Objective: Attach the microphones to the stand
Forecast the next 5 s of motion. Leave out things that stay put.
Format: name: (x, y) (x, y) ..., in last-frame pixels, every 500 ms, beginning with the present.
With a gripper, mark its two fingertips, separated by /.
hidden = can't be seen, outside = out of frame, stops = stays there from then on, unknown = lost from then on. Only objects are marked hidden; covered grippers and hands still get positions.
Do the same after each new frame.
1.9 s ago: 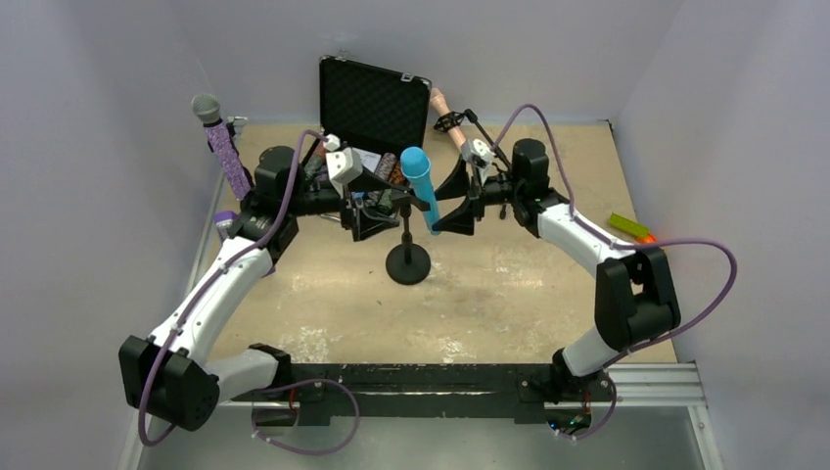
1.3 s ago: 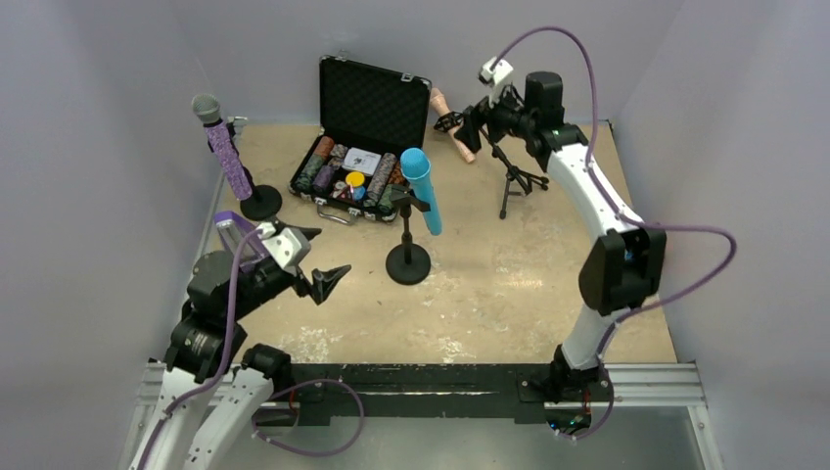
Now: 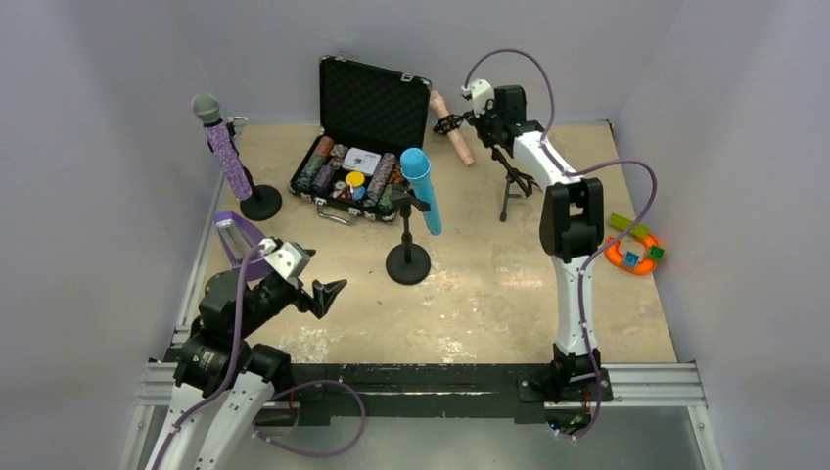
pink microphone: (451, 126) (462, 120) (468, 112) (452, 124) (460, 112) (459, 88) (460, 55) stops
black tripod microphone stand: (499, 160) (509, 169) (514, 171) (498, 179) (508, 164) (507, 151) (512, 125) stops
robot's left gripper: (316, 251)/(346, 279) (327, 239)/(352, 264) (355, 208)/(369, 242) (392, 206)/(409, 238) (423, 149)/(449, 180) (455, 131)/(484, 155) (482, 138)/(511, 163) (496, 143)/(528, 169) (500, 160)/(526, 184) (486, 182)/(509, 204) (494, 187)/(510, 204)
robot's right gripper: (482, 134)/(483, 134) (507, 141)/(508, 140) (511, 142)/(512, 141) (495, 150)/(496, 149) (508, 143)/(509, 142) (509, 126)/(510, 125) (518, 90)/(519, 89) stops

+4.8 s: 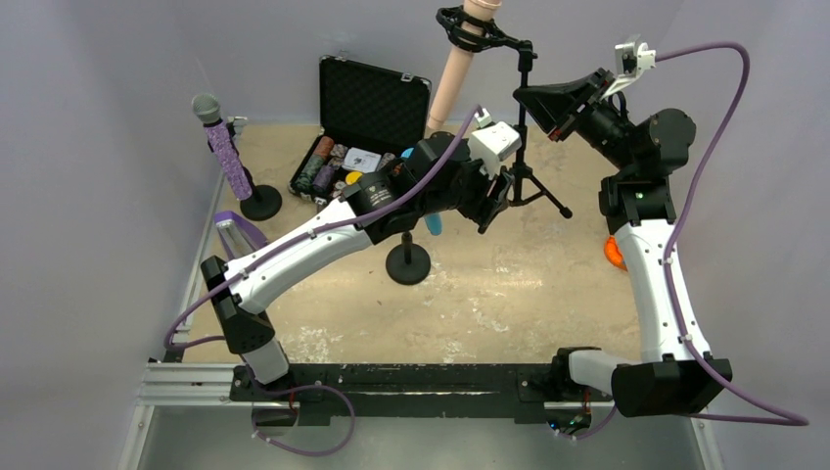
pink microphone: (460, 53) (460, 53) (512, 51) (545, 44) (558, 32) (565, 23) (566, 24) (571, 29) (568, 45) (535, 105) (516, 137)
black tripod microphone stand: (515, 122) (515, 122) (534, 123) (548, 124) (553, 120) (555, 117) (555, 117) (558, 116) (559, 120) (539, 166) (529, 185)
robot's left gripper: (488, 184)/(508, 204) (501, 195)/(514, 210) (493, 196)/(494, 197) (486, 194)/(486, 195) (490, 178)/(491, 179) (496, 175)/(497, 176) (494, 177)/(494, 178) (494, 174)/(494, 175) (474, 125)/(496, 168) (383, 158)/(410, 209) (348, 211)/(378, 251)
robot's right gripper: (519, 88)/(519, 88) (519, 88)/(520, 88) (526, 94)/(530, 90) (516, 129)/(536, 107) (520, 145)/(543, 122) (515, 142)/(530, 127) (533, 118)/(545, 107) (548, 101)/(549, 100) (556, 106)/(558, 104) (535, 165)/(537, 164) (527, 180)/(529, 178)

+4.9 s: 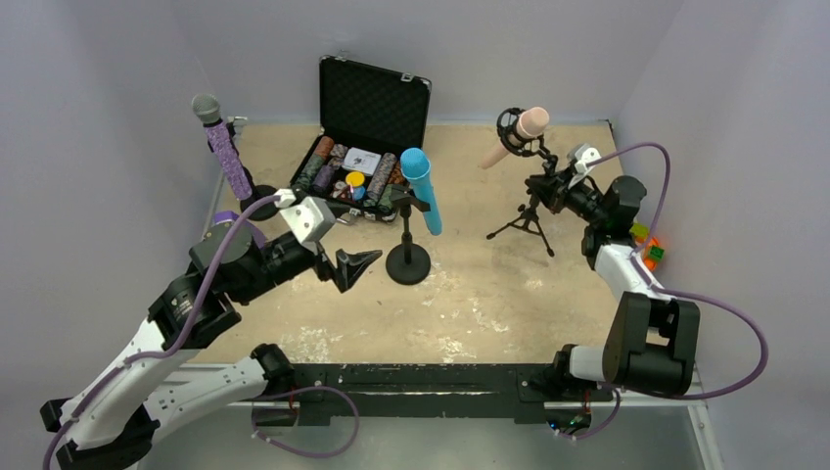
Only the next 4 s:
pink microphone: (516, 136) (513, 146) (515, 151) stops
robot's left gripper: (351, 208)/(381, 249) (342, 229)/(372, 265) (338, 229)/(369, 263) (338, 229)/(369, 263) (335, 230)/(367, 264) (332, 242)/(368, 261) (303, 224)/(343, 243) (286, 230)/(326, 251) (283, 233)/(323, 254)
robot's right gripper: (527, 178)/(529, 176) (527, 188)/(529, 186) (527, 191)/(531, 187) (529, 196)/(541, 183) (541, 200)/(557, 185) (561, 222)/(589, 205) (563, 224)/(606, 210) (575, 205)/(625, 197) (576, 203)/(624, 197)

